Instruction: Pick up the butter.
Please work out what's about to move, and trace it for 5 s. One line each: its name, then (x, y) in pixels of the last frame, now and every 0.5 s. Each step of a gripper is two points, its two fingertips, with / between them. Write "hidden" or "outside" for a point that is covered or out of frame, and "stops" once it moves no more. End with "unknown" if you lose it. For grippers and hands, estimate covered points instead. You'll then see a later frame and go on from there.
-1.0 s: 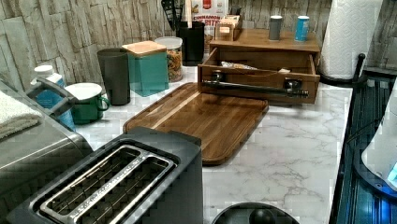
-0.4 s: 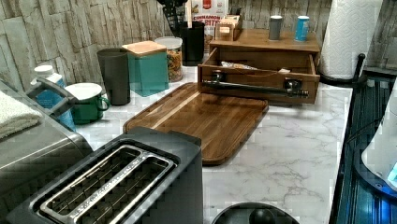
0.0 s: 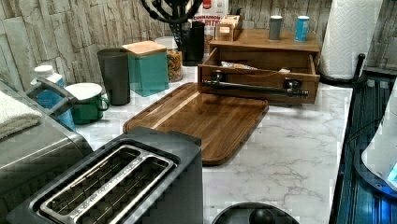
stick of butter: (280, 78) (280, 78) (280, 78) (280, 78) (280, 78) (280, 78) (280, 78) (280, 78) (280, 78) (281, 76) (281, 68)
black robot gripper: (181, 51)/(185, 49) (208, 54)/(212, 52) (223, 37)/(233, 37) (234, 27)/(257, 29) (245, 39)/(271, 42) (261, 51)/(286, 56) (270, 63)/(294, 68) (270, 73)/(292, 78) (273, 75)/(286, 78) (274, 73)/(286, 76) (274, 66)/(286, 70)

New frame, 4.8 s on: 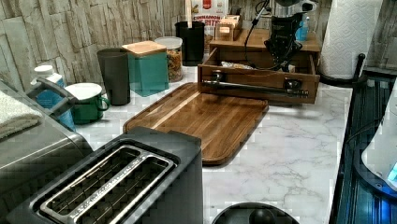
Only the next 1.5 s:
stick of butter: (282, 73) (278, 59) (265, 41) (253, 24)
black robot gripper: (275, 71)/(287, 74) (271, 58)/(283, 62) (259, 41)/(272, 45) (247, 23)/(262, 28)

